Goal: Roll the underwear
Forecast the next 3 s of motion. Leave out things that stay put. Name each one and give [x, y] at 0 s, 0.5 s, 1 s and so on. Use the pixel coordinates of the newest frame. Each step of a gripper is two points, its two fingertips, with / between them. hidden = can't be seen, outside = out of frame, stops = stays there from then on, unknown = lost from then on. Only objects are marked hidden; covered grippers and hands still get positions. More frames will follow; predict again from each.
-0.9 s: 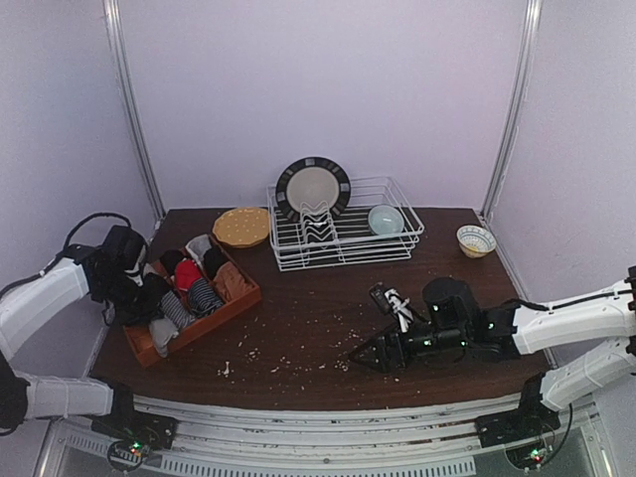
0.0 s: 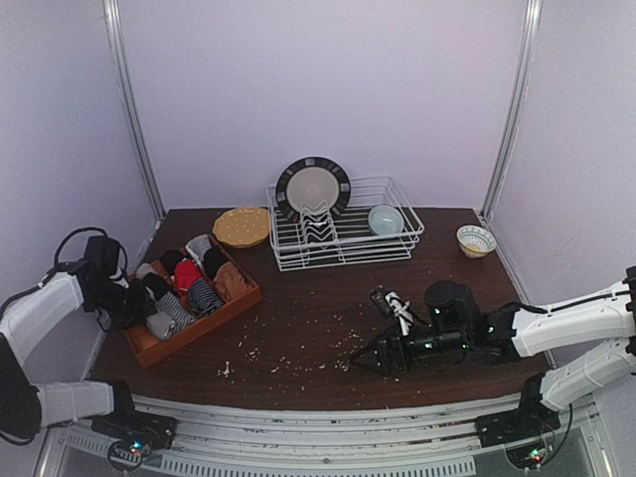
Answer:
gray rolled underwear: [160, 324] [151, 337] stops
left gripper: [148, 318]/[155, 311] [137, 339]/[145, 328] [141, 345]/[149, 334] [153, 317]/[157, 307] [164, 294]/[165, 283] [170, 297]/[172, 283] [177, 300]/[179, 283]
right gripper: [350, 359]/[355, 364] [349, 361]/[354, 365] [350, 361]/[355, 365] [353, 358]/[358, 362] [362, 350]/[367, 356] [403, 324]/[406, 332] [444, 297]/[445, 307]

